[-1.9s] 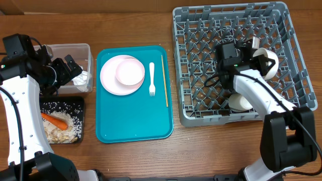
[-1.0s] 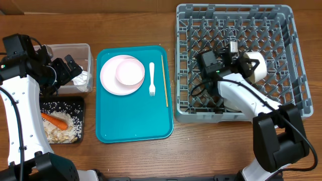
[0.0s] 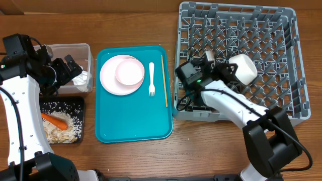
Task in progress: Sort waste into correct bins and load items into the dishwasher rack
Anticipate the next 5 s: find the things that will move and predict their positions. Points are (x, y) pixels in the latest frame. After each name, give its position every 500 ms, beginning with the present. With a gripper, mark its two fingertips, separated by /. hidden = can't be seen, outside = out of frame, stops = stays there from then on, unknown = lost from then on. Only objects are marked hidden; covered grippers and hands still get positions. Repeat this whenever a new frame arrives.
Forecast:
white bowl: (243, 69) (241, 78) hidden (241, 80) (241, 80) (241, 80) (238, 79) (240, 81) stops
robot's right gripper: (233, 72)/(237, 68) (219, 87)/(229, 79) (233, 62)/(237, 62) (248, 71)/(250, 71) (247, 72)/(247, 72) (247, 79)/(248, 79) (245, 86)/(245, 86) (239, 78)/(241, 78) (190, 86)/(197, 86) (175, 88)/(183, 88) (173, 90)/(180, 89)

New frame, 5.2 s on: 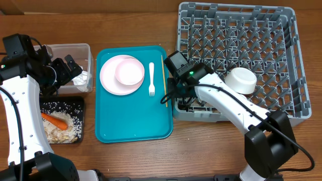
robot's right gripper: (176, 91)/(179, 91) (177, 94)/(180, 93) (175, 93)/(185, 93) (164, 66)/(175, 66) (147, 54)/(155, 53) (142, 61)/(150, 59) (138, 67)/(146, 64) (139, 70)/(146, 68) stops

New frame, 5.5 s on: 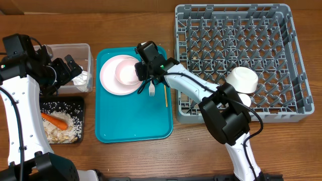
small pink bowl: (130, 72) (130, 72) (130, 73) (130, 74) (129, 73) (130, 66) (165, 33) (233, 6) (263, 6) (261, 15) (251, 17)
robot's right gripper: (138, 70)/(145, 67) (140, 70)/(144, 68) (141, 69)/(144, 68) (143, 68)/(143, 68) (142, 67)/(142, 67) (143, 64)/(143, 64) (179, 18)/(179, 18) outside outside (268, 9)/(268, 9) (257, 14)/(257, 14)

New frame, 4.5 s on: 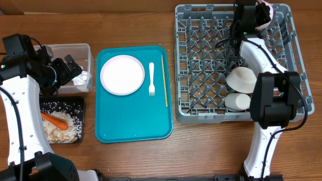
small pink bowl: (261, 15) (251, 17) (250, 19) (245, 25) (240, 31) (234, 32) stops
robot's right gripper: (268, 9)/(268, 9) (257, 14)/(257, 14) (255, 17)/(255, 17) (251, 22)/(251, 22) (239, 35)/(252, 26) (214, 41)/(228, 28) (236, 28)/(245, 26) (250, 24)/(251, 24) (242, 30)/(243, 30) (245, 22)/(246, 22) (244, 27)/(245, 28)

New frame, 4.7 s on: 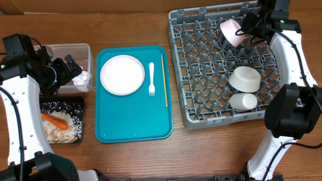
robot's right gripper: (245, 24)/(247, 24) (241, 29)/(242, 29) (235, 36)/(236, 36) (231, 41)/(231, 41) (185, 60)/(190, 60) (178, 66)/(187, 64) (178, 70)/(185, 68) (177, 70)/(184, 68) (177, 69)/(183, 68) (177, 68)/(180, 67) (177, 65)/(179, 65)

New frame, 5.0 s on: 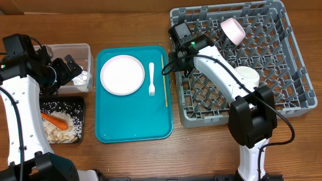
robot's right gripper: (177, 65)/(179, 65) (173, 62)/(183, 60) (160, 60)/(167, 59) (141, 70)/(148, 68) (140, 77)/(147, 75) (140, 75)/(147, 73) (138, 77)/(145, 76) (140, 77)/(144, 76) (142, 76)/(144, 76) stops

